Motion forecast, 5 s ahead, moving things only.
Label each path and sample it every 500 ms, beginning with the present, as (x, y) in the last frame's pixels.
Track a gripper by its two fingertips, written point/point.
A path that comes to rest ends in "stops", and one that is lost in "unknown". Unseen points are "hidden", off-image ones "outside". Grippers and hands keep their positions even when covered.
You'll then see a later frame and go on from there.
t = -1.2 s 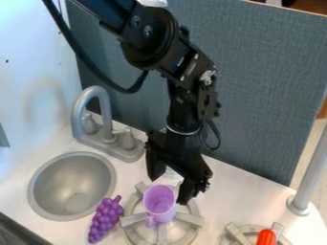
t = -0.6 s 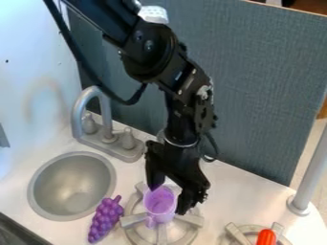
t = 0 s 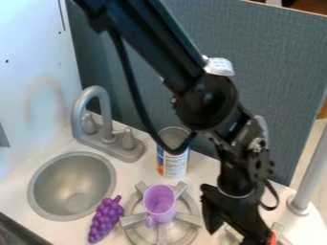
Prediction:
red toy sausage: (266, 240) (266, 240) hidden hidden hidden hidden hidden hidden hidden hidden (201, 240)
black robot gripper: (211, 233)/(243, 243) (231, 243)/(265, 243) outside outside outside outside outside outside outside outside (160, 224)/(190, 238)

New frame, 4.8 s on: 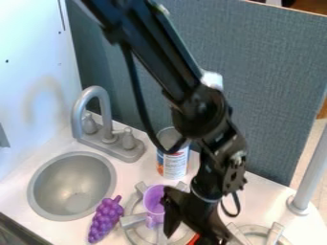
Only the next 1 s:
black robot gripper: (168, 237)/(198, 243) (148, 205)/(178, 227) (136, 185)/(165, 207)

